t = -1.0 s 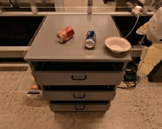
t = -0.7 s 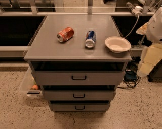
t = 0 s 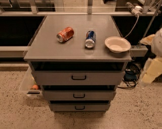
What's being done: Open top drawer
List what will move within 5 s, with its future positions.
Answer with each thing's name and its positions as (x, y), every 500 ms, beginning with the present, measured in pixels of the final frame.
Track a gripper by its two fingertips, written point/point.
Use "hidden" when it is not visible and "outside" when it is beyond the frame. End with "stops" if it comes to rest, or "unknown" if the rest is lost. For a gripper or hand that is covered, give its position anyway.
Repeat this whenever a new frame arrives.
grey drawer with black handle: (78, 75) (78, 75) (78, 75) (78, 75) (78, 75) (78, 75) (78, 76) (78, 76) (78, 76) (78, 78) (78, 80)
robot gripper: (140, 42)/(143, 86) (134, 59)/(132, 95) (131, 68)/(128, 99) (129, 68)/(125, 98) (119, 70)/(116, 97) (116, 69)/(113, 96) (106, 68)/(105, 92) (104, 66)/(102, 92) (105, 68)/(102, 95) (107, 71)/(104, 98) (109, 74)/(106, 100)

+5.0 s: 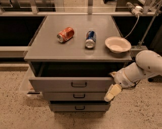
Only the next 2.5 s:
grey drawer with black handle: (78, 80) (78, 81) (78, 82) (79, 84) (79, 86) (79, 87)
robot gripper: (109, 74)/(106, 100) (109, 76)/(107, 102) (110, 79)/(108, 104) (111, 82)/(109, 108) (114, 87)/(113, 116) (118, 91)/(116, 125)

